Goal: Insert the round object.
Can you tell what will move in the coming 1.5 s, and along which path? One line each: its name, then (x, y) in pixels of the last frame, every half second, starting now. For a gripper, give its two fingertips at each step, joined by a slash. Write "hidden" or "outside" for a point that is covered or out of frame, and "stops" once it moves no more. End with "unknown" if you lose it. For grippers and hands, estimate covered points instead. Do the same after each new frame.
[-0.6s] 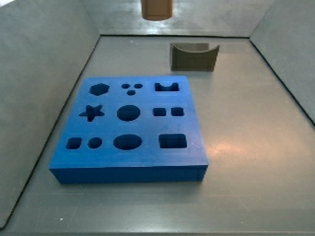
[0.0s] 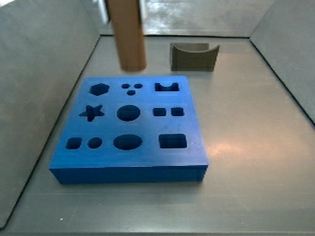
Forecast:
brown cylinder: (128, 29) (123, 64) (123, 84) (123, 88)
robot gripper: (107, 23)/(143, 21) (104, 60)/(138, 58) (106, 81)/(137, 80) (105, 84)/(137, 84)

